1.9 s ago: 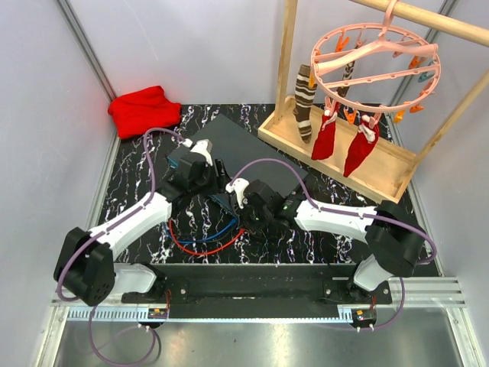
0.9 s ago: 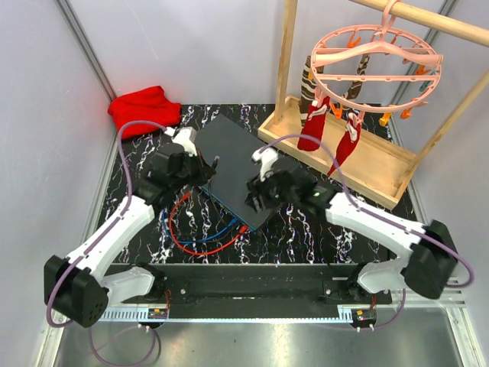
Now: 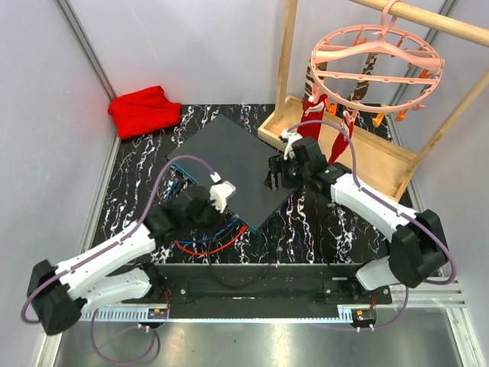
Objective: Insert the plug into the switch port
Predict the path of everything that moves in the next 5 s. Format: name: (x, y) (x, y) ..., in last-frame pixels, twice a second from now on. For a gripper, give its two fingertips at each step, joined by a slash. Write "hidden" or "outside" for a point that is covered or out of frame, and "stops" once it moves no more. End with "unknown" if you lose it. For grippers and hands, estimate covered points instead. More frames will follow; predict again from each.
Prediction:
short black network cable: (238, 264) (248, 269) stops
brown striped sock: (364, 79) (362, 79) (356, 78) (350, 77) (349, 77) (353, 77) stops
red sock with white trim: (342, 138) (348, 136) (354, 138) (359, 139) (361, 138) (362, 136) (361, 134) stops
robot's left gripper: (226, 225)/(226, 225) (231, 231)/(231, 231) (230, 228)/(230, 228) (230, 229)/(230, 229) (231, 229)/(231, 229) (232, 229)/(232, 229) (232, 229)/(232, 229) (232, 226)/(232, 226) (233, 227)/(233, 227) (236, 225)/(236, 225) (236, 224)/(236, 224)
robot's right gripper: (265, 183)/(282, 180) (278, 173)/(297, 171) (283, 167)/(302, 166) (283, 167)/(301, 166) (281, 168)/(299, 167) (281, 167)/(299, 165) (283, 166)/(301, 165) (282, 166)/(300, 165) (283, 166)/(300, 165) (281, 167)/(296, 164) (281, 169)/(295, 165)

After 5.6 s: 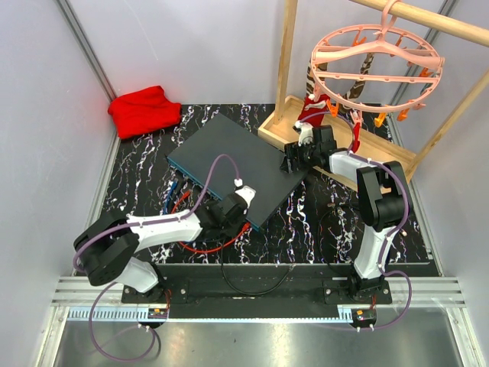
long black network cable: (338, 228) (338, 228) (338, 228) (338, 228) (338, 228) (296, 212) (280, 209) (279, 210) (275, 214) (270, 226) (275, 241)
brown striped sock: (313, 86) (310, 90) (305, 99) (299, 109) (308, 116) (301, 109) (303, 108) stops
brown striped sock: (361, 78) (357, 78) (340, 74) (322, 71) (329, 84) (327, 81) (333, 82) stops
red sock with white trim: (313, 115) (317, 117) (329, 124) (341, 131) (347, 143) (334, 145) (330, 141) stops
red sock with white trim: (355, 132) (357, 132) (368, 135) (379, 137) (388, 141) (383, 145) (374, 144) (370, 143) stops
robot's left gripper: (236, 223)/(236, 223) (230, 209)/(238, 213) (189, 180)/(215, 189) (176, 180)/(203, 189) (175, 180)/(203, 188) (185, 180)/(211, 186) (197, 184)/(220, 183) (221, 188)/(237, 186) (229, 193)/(229, 193) (221, 206)/(221, 206) (222, 206)/(222, 206)
robot's right gripper: (280, 170)/(295, 165) (279, 168)/(298, 163) (303, 178)/(325, 181) (316, 212)/(329, 217) (317, 217)/(317, 217) (266, 215)/(266, 215) (244, 228)/(244, 228) (247, 235)/(247, 235) (244, 235)/(250, 228) (247, 183)/(263, 179) (239, 166)/(253, 169)

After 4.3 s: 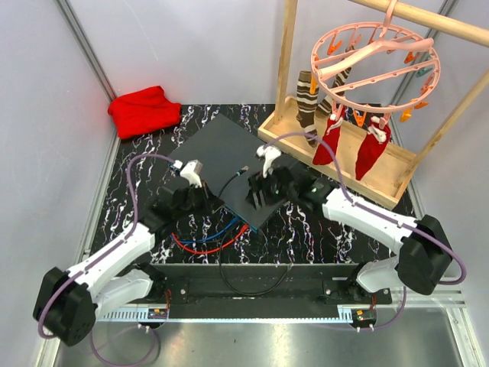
long black network cable: (267, 220) (274, 237) (275, 241) (276, 244) (277, 248) (277, 253) (277, 254) (279, 261) (280, 266) stops
brown striped sock: (307, 108) (303, 105) (305, 107) (303, 106) (303, 107) (303, 108) (302, 107) (303, 104) (303, 99) (311, 92) (311, 91)
brown striped sock: (336, 84) (335, 84) (335, 84) (334, 84) (333, 83) (333, 83) (332, 83) (332, 83) (334, 79) (353, 75) (364, 79)
red sock with white trim: (328, 140) (329, 140) (331, 141) (330, 141) (332, 143) (332, 144) (333, 144) (336, 141) (339, 132) (342, 112) (326, 124)
red sock with white trim: (373, 146) (370, 143) (375, 146) (374, 144) (376, 144) (377, 144) (377, 144) (378, 144) (374, 143) (366, 138) (354, 135)
robot's left gripper: (223, 202)/(223, 202) (221, 207)/(221, 207) (223, 207)/(223, 207) (220, 207)/(226, 208) (225, 181)/(242, 192) (243, 187)/(252, 195) (250, 191)/(250, 191) (246, 212)/(246, 212) (244, 232)/(244, 232) (240, 238)/(240, 238) (241, 233)/(241, 233)
robot's right gripper: (247, 199)/(262, 192) (242, 168)/(257, 169) (241, 166)/(250, 169) (244, 166)/(244, 166) (250, 179)/(250, 179) (253, 180)/(253, 180) (256, 180)/(256, 180) (264, 164)/(283, 168) (275, 168)/(296, 167) (279, 164)/(300, 163) (280, 166)/(300, 164)

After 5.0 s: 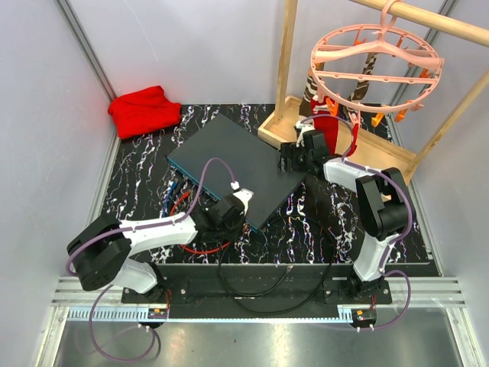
red sock with white trim: (325, 125) (325, 123) (317, 117) stops
robot's left gripper: (241, 233)/(241, 233) (242, 233)/(242, 233) (242, 234)/(242, 234) (242, 233)/(242, 233) (241, 231)/(241, 231) (241, 231)/(242, 232) (240, 214)/(249, 219) (235, 230)/(240, 234) (236, 232)/(239, 235) stops

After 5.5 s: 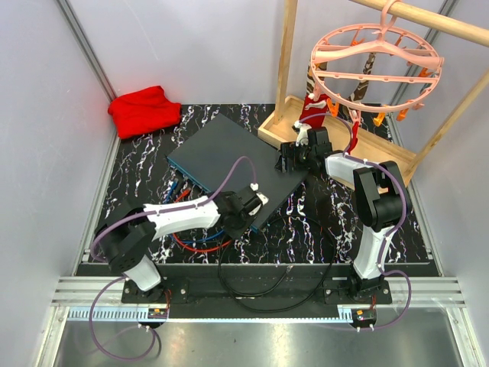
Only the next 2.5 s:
pink round clip hanger: (377, 67) (377, 67) (377, 67) (379, 70) (380, 73) (380, 55)
brown striped sock: (313, 88) (313, 88) (313, 88) (312, 94) (308, 118) (306, 103)
brown striped sock: (363, 79) (363, 79) (363, 79) (358, 82) (338, 92) (309, 67)
red sock with white trim: (314, 115) (314, 115) (314, 115) (322, 120) (351, 132) (359, 121)
red sock with white trim: (354, 133) (354, 133) (354, 133) (375, 137) (401, 131) (395, 117)
robot's left gripper: (239, 235)/(239, 235) (239, 234)/(239, 234) (241, 224)/(246, 227) (178, 178)/(206, 181) (87, 175)/(120, 167) (70, 179)/(104, 169)
robot's right gripper: (276, 168)/(294, 165) (276, 168)/(294, 165) (277, 168)/(295, 164) (285, 157)/(307, 154) (327, 149)/(355, 150) (347, 148)/(378, 151)

